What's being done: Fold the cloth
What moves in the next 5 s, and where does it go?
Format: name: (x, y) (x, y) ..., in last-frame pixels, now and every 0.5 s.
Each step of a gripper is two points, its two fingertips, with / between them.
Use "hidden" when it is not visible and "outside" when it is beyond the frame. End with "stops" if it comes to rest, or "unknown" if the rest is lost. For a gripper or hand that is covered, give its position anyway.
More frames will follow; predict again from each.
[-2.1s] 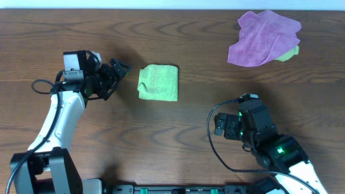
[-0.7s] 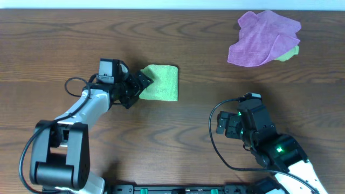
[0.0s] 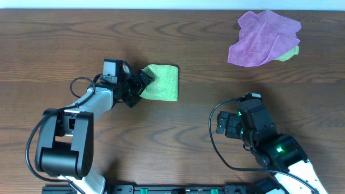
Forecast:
small green cloth: (158, 82) (160, 82) (161, 82) (163, 81) (165, 81) (162, 76) (155, 66) (137, 49) (115, 38) (109, 27) (94, 32)
robot's left gripper: (142, 95)/(154, 79) (148, 96)/(160, 81) (148, 91)/(156, 83) (155, 87)/(155, 87) (156, 85)/(157, 85) (156, 83)/(156, 83) (150, 66)/(151, 65) (128, 43)/(129, 43) (105, 34)/(105, 34) (102, 23)/(102, 22) (85, 28)/(85, 28)

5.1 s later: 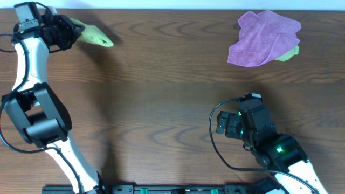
small green cloth: (91, 33) (98, 37) (99, 41) (100, 46) (99, 50) stops
robot's left gripper: (84, 28)/(84, 28) (90, 33)/(90, 33) (92, 41)/(92, 41) (88, 56)/(90, 52) (86, 68)/(96, 51) (78, 65)/(91, 48) (82, 58)/(97, 41) (114, 57)/(133, 48) (119, 51)/(143, 41) (112, 59)/(137, 50) (83, 48)/(115, 46)

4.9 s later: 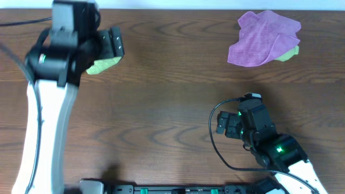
robot's left gripper: (87, 42)/(119, 39) (80, 95)/(111, 95) (85, 125)/(114, 125) (90, 133)/(116, 134) stops
robot's right gripper: (218, 116)/(246, 120) (219, 116)/(246, 120) (219, 116)/(246, 120) (219, 116)/(246, 120) (219, 116)/(246, 120) (219, 116)/(246, 120) (235, 110)/(262, 118) (247, 123)/(274, 128) (245, 131)/(273, 133) stops

